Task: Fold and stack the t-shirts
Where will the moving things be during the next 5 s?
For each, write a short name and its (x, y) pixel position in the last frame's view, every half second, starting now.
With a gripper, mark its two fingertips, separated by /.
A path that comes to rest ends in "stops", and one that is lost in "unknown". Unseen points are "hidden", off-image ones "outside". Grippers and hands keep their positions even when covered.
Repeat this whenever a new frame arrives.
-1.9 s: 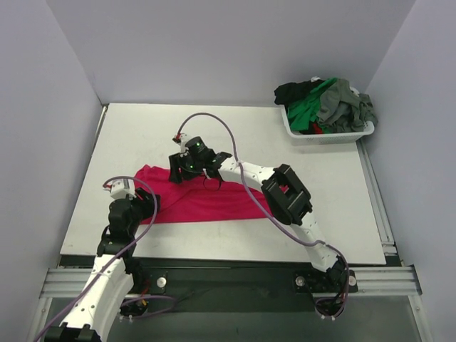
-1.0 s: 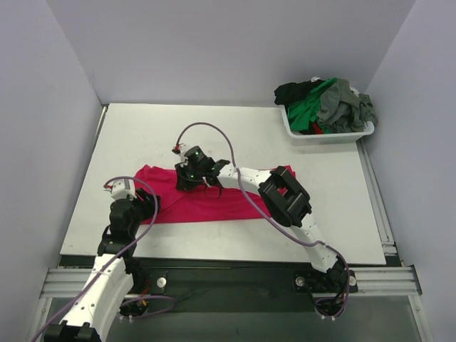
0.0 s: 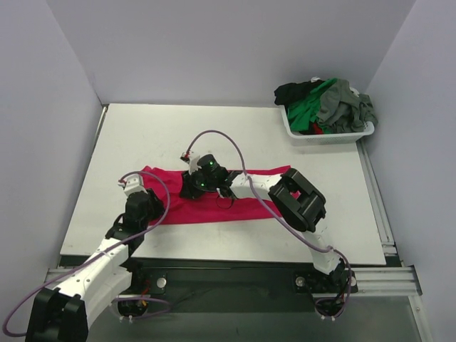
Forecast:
robot's left gripper: (153, 205)/(162, 201) (152, 205)/(161, 201) (150, 200)/(162, 194) (139, 179)/(152, 171) (140, 173)/(151, 165) (141, 170)/(150, 163) (143, 168)/(143, 168) (138, 170)/(140, 169) (124, 162)/(137, 153) (131, 169)/(144, 160) (137, 167)/(149, 159)
robot's right gripper: (180, 196)/(181, 195) (182, 198)/(184, 196) (188, 203)/(192, 200) (227, 176)/(236, 174) (274, 167)/(287, 171) (278, 173)/(290, 178) (279, 171)/(291, 176) (280, 171)/(291, 176) (272, 171)/(285, 174) (207, 188)/(220, 185) (190, 194)/(202, 191)

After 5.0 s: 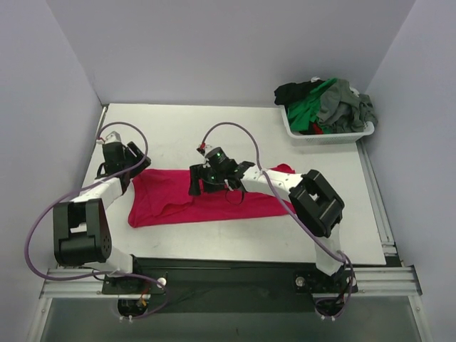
robot's left gripper: (137, 167)/(149, 159) (139, 169)/(151, 160) (140, 170)/(152, 161) (141, 171)/(153, 162) (142, 172)/(153, 163) (142, 172)/(154, 163) (141, 173)/(152, 163) (132, 162)/(149, 152) (158, 164)/(177, 158) (163, 170)/(181, 164) (164, 170)/(182, 164)
robot's right gripper: (190, 194)/(202, 191) (184, 201)/(195, 198) (184, 201)/(189, 200) (188, 204)/(189, 203) (189, 202)/(189, 202) (195, 202)/(196, 202) (197, 202)/(197, 202) (200, 200)/(211, 198) (251, 172)/(262, 174) (277, 174)/(288, 178) (281, 174)/(294, 179)

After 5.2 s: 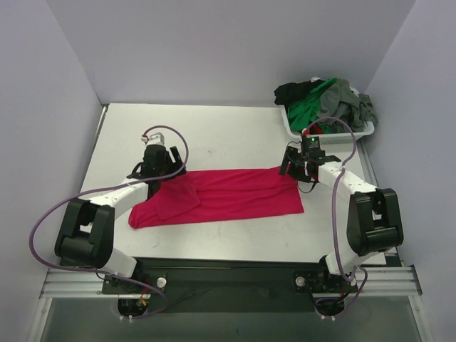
red t-shirt: (214, 196) (214, 196) (218, 188) (216, 191) (215, 194) (212, 197) (212, 196) (209, 187) (207, 178) stops
robot's left gripper: (167, 171)/(185, 166) (176, 182)/(192, 176) (182, 169)/(198, 164) (185, 160)/(202, 155) (186, 159)/(203, 155) (173, 159)/(193, 155) (173, 182)/(191, 177) (183, 160)/(201, 156) (190, 151)/(208, 149) (194, 148)/(212, 148) (174, 183)/(195, 181)
robot's right gripper: (279, 173)/(291, 177) (269, 180)/(280, 184) (271, 183)/(283, 187) (263, 198)/(276, 202) (250, 218)/(263, 220) (259, 216)/(275, 218) (260, 224)/(276, 225) (248, 225)/(263, 226) (216, 230)/(231, 229) (216, 246)/(232, 242) (239, 232)/(252, 230)

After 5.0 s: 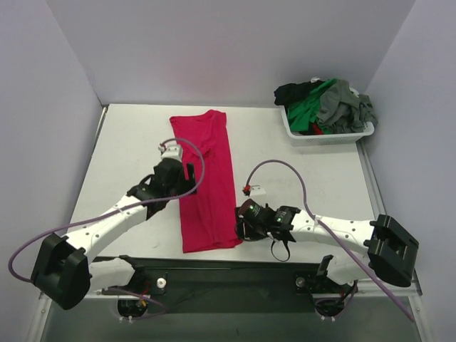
red t-shirt: (207, 180) (207, 180) (207, 180) (207, 180) (207, 180) (207, 180) (207, 182) (207, 185) (207, 183) (206, 173) (206, 164)
robot's left gripper: (174, 183)/(195, 181) (164, 219)/(185, 216) (165, 232)/(185, 229) (168, 244)/(185, 241) (182, 241)/(194, 239) (188, 242)/(188, 242) (187, 243)/(187, 243) (191, 249)/(191, 249) (191, 239)/(191, 239) (189, 217)/(189, 217) (190, 193)/(190, 193)
robot's right gripper: (239, 232)/(252, 230) (234, 238)/(244, 236) (235, 239)/(239, 238) (235, 239)/(238, 238) (235, 239)/(238, 238) (238, 239)/(238, 239) (241, 241)/(241, 241) (247, 244)/(247, 244) (245, 231)/(246, 231) (237, 206)/(238, 206) (231, 174)/(231, 174)

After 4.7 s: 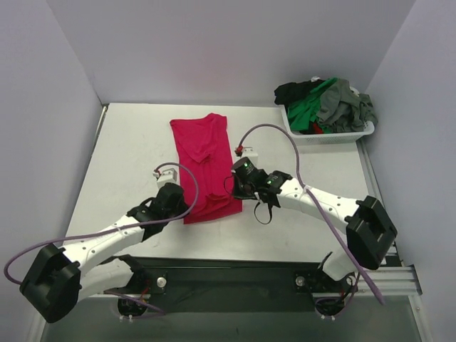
red t-shirt: (206, 169) (205, 161) (204, 155) (203, 153) (203, 152) (203, 152) (204, 153) (209, 165) (214, 177) (219, 193) (223, 203)
robot's left gripper: (186, 206)/(186, 206) (189, 178)/(189, 178) (185, 162)/(185, 162) (181, 156)/(181, 156) (173, 150)/(185, 143) (172, 178)/(187, 173) (170, 187)/(182, 183) (178, 186)/(179, 185) (184, 200)/(184, 200) (186, 229)/(186, 229) (181, 244)/(192, 244)
robot's right gripper: (235, 193)/(235, 193) (228, 165)/(228, 165) (224, 152)/(224, 152) (222, 144)/(223, 144) (213, 143)/(230, 144) (226, 168)/(239, 169) (227, 177)/(236, 178) (231, 181)/(231, 181) (239, 202)/(239, 202) (250, 232)/(250, 232) (249, 244)/(266, 242)

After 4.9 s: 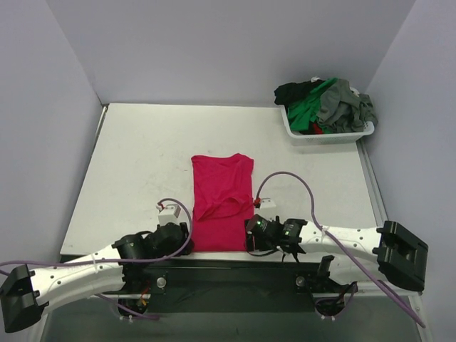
red t-shirt: (223, 203) (223, 203) (223, 203) (223, 203) (224, 193) (224, 188) (224, 188) (225, 185) (225, 185) (225, 188) (224, 192)
robot's left gripper: (181, 243)/(194, 243) (189, 234)/(199, 236) (208, 234)/(217, 237) (204, 238)/(213, 239) (203, 238)/(211, 239) (200, 240)/(209, 241) (207, 231)/(216, 233) (222, 226)/(231, 229) (221, 228)/(230, 230) (218, 232)/(226, 233) (215, 235)/(225, 237)
robot's right gripper: (249, 244)/(263, 242) (238, 229)/(256, 225) (218, 226)/(235, 222) (206, 226)/(222, 223) (208, 205)/(223, 202) (207, 179)/(222, 177) (215, 186)/(231, 183) (212, 196)/(227, 193) (209, 193)/(224, 190) (209, 170)/(224, 168) (223, 170)/(239, 169)

